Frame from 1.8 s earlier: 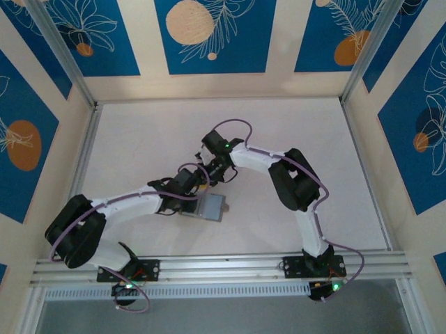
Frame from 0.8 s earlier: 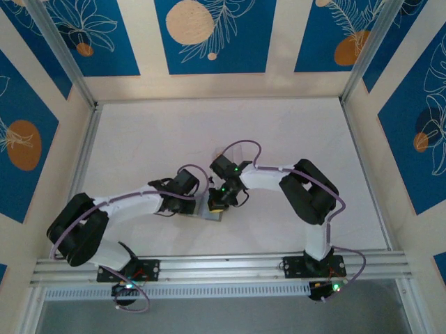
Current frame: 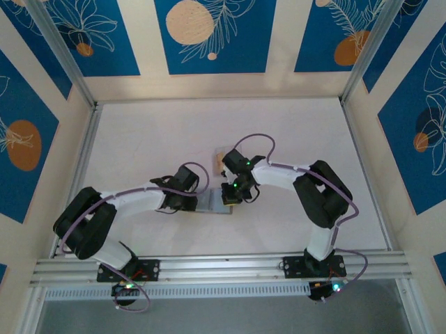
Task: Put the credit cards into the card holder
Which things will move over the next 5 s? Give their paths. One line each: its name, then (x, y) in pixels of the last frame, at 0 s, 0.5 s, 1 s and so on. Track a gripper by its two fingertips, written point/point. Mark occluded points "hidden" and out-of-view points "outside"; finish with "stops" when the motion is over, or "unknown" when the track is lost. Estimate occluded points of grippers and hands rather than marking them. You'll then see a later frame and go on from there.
robot's left gripper: (189, 203)/(192, 204) (190, 204)/(192, 204) (190, 204)/(193, 204) (190, 204)/(193, 204) (190, 204)/(193, 204) (190, 204)/(193, 204) (190, 178)/(193, 178) (202, 170)/(205, 169) (204, 168)/(206, 168) (202, 168)/(204, 167) (200, 167)/(202, 167)
robot's right gripper: (226, 203)/(227, 203) (222, 154)/(227, 154) (221, 157)/(227, 157) (218, 157)/(224, 156) (217, 158)/(223, 157) (212, 158)/(217, 157) (219, 158)/(224, 158) (218, 158)/(225, 157) (217, 160)/(224, 159) stops

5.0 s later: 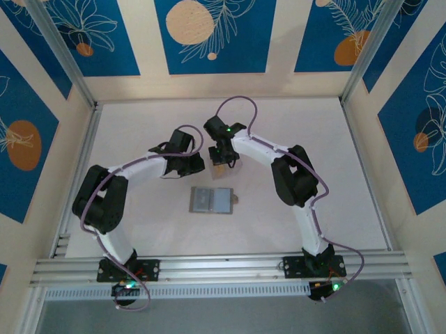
gold credit card: (219, 166) (220, 167) (220, 167) (220, 167) (220, 167) (219, 167) (218, 167) (217, 167) (217, 167) (222, 155) (218, 186)
robot's left gripper: (200, 167)/(202, 167) (200, 168)/(202, 167) (201, 168)/(203, 167) (202, 168)/(204, 167) (203, 167)/(205, 167) (203, 167)/(205, 167) (203, 169)/(205, 168) (203, 169)/(205, 168) (199, 163)/(201, 162) (196, 180)/(199, 180) (198, 199)/(200, 199)
robot's right gripper: (219, 161)/(222, 161) (219, 162)/(222, 162) (221, 160)/(222, 160) (218, 161)/(223, 160) (219, 165)/(222, 164) (219, 165)/(222, 164) (216, 167)/(219, 166) (215, 167)/(218, 166) (217, 166)/(217, 166) (222, 154)/(222, 153) (218, 185)/(219, 185)

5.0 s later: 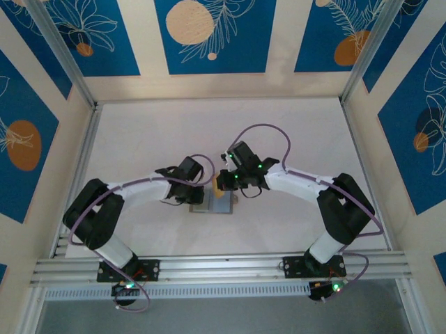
gold credit card: (218, 186) (210, 188) (214, 192) (217, 193) (217, 193) (217, 192) (217, 191) (216, 194) (214, 197) (212, 201) (211, 202)
robot's right gripper: (218, 185)/(219, 185) (210, 186)/(211, 186) (214, 191)/(215, 191) (217, 192)/(218, 192) (218, 191)/(219, 191) (217, 191)/(218, 191) (217, 190)/(217, 190) (215, 191)/(215, 191) (215, 197)/(216, 197) (216, 201)/(217, 202) (215, 203)/(215, 203)

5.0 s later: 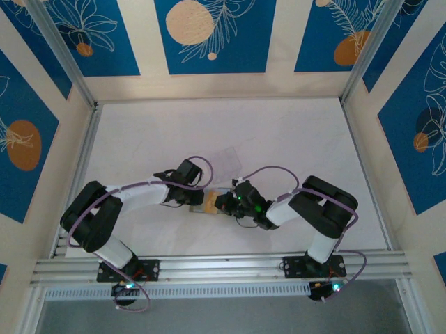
gold credit card: (211, 202) (214, 202) (210, 204) (213, 198) (205, 199) stops
robot's left gripper: (198, 199)/(200, 200) (198, 199)/(201, 199) (198, 199)/(201, 199) (198, 199)/(200, 199) (197, 199)/(200, 199) (185, 201)/(188, 200) (188, 203)/(190, 202) stops
robot's right gripper: (215, 203)/(215, 203) (217, 202)/(217, 202) (212, 202)/(213, 202) (214, 197)/(215, 198) (207, 199)/(207, 199) (203, 198)/(208, 200) (213, 204)/(219, 204) (216, 199)/(216, 199) (213, 201)/(213, 201) (208, 198)/(209, 198) (222, 192)/(231, 191)

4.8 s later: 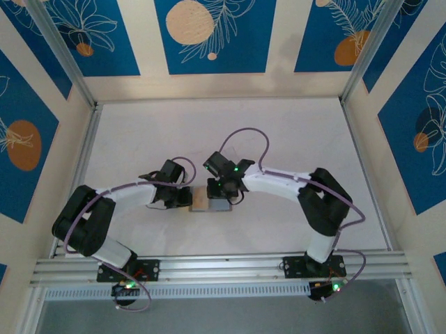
grey folding card holder: (211, 199) (216, 199) (222, 199) (225, 199) (224, 199) (225, 199) (225, 199) (224, 199) (217, 198) (213, 196) (212, 196)
gold credit card: (200, 198) (207, 199) (214, 199) (220, 199) hidden hidden hidden hidden hidden hidden hidden
robot's left gripper: (189, 203)/(191, 203) (189, 203)/(191, 203) (192, 203)/(194, 203) (210, 203)/(211, 203) (195, 202)/(200, 201) (194, 195)/(198, 195) (225, 187)/(228, 187) (215, 195)/(217, 195) (208, 197)/(210, 197) stops
robot's right gripper: (212, 194)/(218, 194) (229, 199)/(240, 197) (239, 195)/(239, 195) (238, 190)/(239, 190) (211, 196)/(213, 196) (214, 187)/(225, 187) (241, 201)/(242, 202) (236, 202)/(243, 205) (225, 201)/(234, 205) (218, 199)/(227, 203) (215, 197)/(225, 202)

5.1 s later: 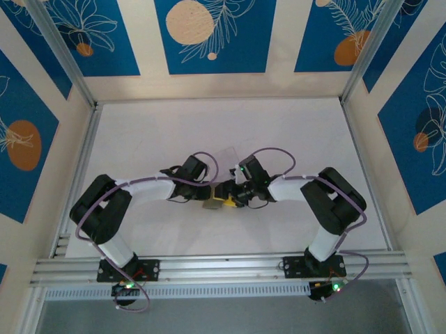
grey folding card holder: (213, 196) (243, 195) (260, 198) (254, 202) (251, 203) (247, 205) stops
robot's left gripper: (206, 195)/(208, 195) (203, 196)/(209, 197) (195, 198)/(201, 198) (186, 193)/(192, 193) (211, 190)/(215, 191) (236, 188)/(238, 189) (240, 189)/(241, 189) (240, 190)/(242, 190) (241, 190)/(243, 190) (244, 195)/(246, 195) (244, 195)/(246, 195)
robot's right gripper: (214, 197)/(223, 202) (225, 198)/(227, 199) (275, 202)/(278, 202) (236, 207)/(246, 204) (244, 198)/(255, 197) (253, 201)/(261, 200) (259, 201)/(261, 200) (258, 200)/(261, 199) (257, 201)/(258, 201) (252, 203)/(253, 203) (250, 201)/(251, 201)

